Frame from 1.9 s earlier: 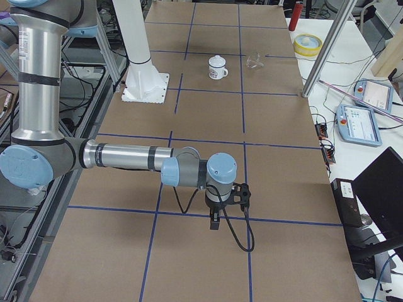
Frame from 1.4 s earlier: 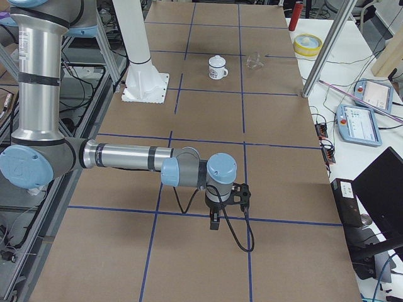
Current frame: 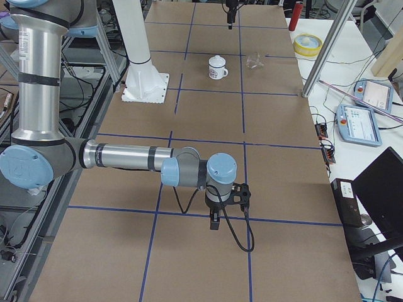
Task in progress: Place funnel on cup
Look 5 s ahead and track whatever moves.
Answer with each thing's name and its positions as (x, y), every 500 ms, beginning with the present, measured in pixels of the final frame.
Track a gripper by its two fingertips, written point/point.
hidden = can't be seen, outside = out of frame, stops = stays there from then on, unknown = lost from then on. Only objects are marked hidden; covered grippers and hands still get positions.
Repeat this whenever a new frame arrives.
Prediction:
white cup lid: (217, 60) (217, 60) (217, 60) (217, 60) (217, 60) (217, 60) (217, 60) (217, 60) (219, 53) (221, 45) (221, 43)
robot's left gripper: (231, 26)/(228, 32) (222, 41)/(219, 48) (220, 52)/(218, 59) (219, 56)/(217, 62) (218, 57)/(216, 62) (216, 58)/(215, 63) (216, 58)/(214, 63) (216, 59)/(215, 62) (214, 54)/(213, 57) (219, 41)/(218, 44) (219, 37)/(218, 40)

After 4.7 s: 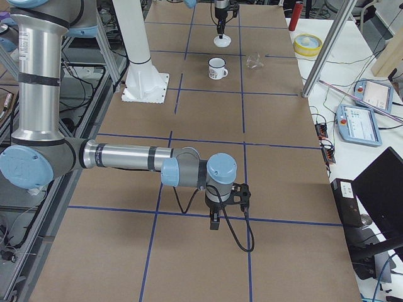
white cup lid: (222, 41) (219, 46) (216, 51) (213, 55) stops
robot's left gripper: (220, 38)/(219, 41) (217, 39)/(216, 41) (213, 50)/(212, 52) (212, 53)/(211, 56) (212, 53)/(211, 57) (216, 47)/(214, 54) (227, 42)/(228, 48) (235, 50)/(241, 53) (242, 60)/(251, 60) (248, 62)/(258, 60) (252, 62)/(261, 60)

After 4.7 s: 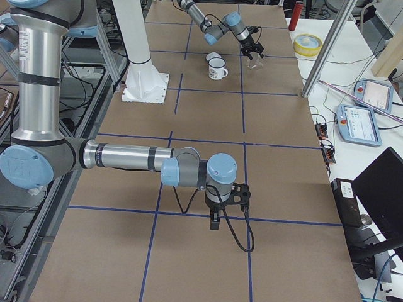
clear funnel: (254, 61) (253, 61) (253, 61) (254, 61) (251, 51) (246, 40) (234, 36) (220, 42) (215, 49) (213, 54) (212, 56)
robot's left gripper: (250, 62)/(260, 60) (255, 62)/(260, 61) (257, 62)/(258, 61) (259, 59)/(260, 59) (261, 51)/(261, 50) (250, 41)/(250, 41) (236, 39)/(236, 39) (221, 49)/(221, 49) (216, 57)/(216, 58) (215, 60)/(215, 60) (213, 62)/(214, 62)

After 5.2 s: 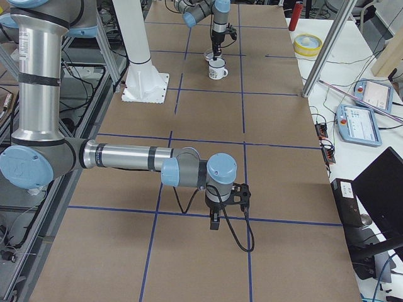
robot's left gripper: (213, 62)/(213, 63) (212, 60)/(214, 64) (211, 55)/(214, 62) (211, 46)/(213, 52) (226, 28)/(225, 34) (236, 19)/(234, 26) (239, 15)/(236, 21) (234, 9)/(230, 15) outside/(227, 4) outside/(223, 2) outside/(220, 4)

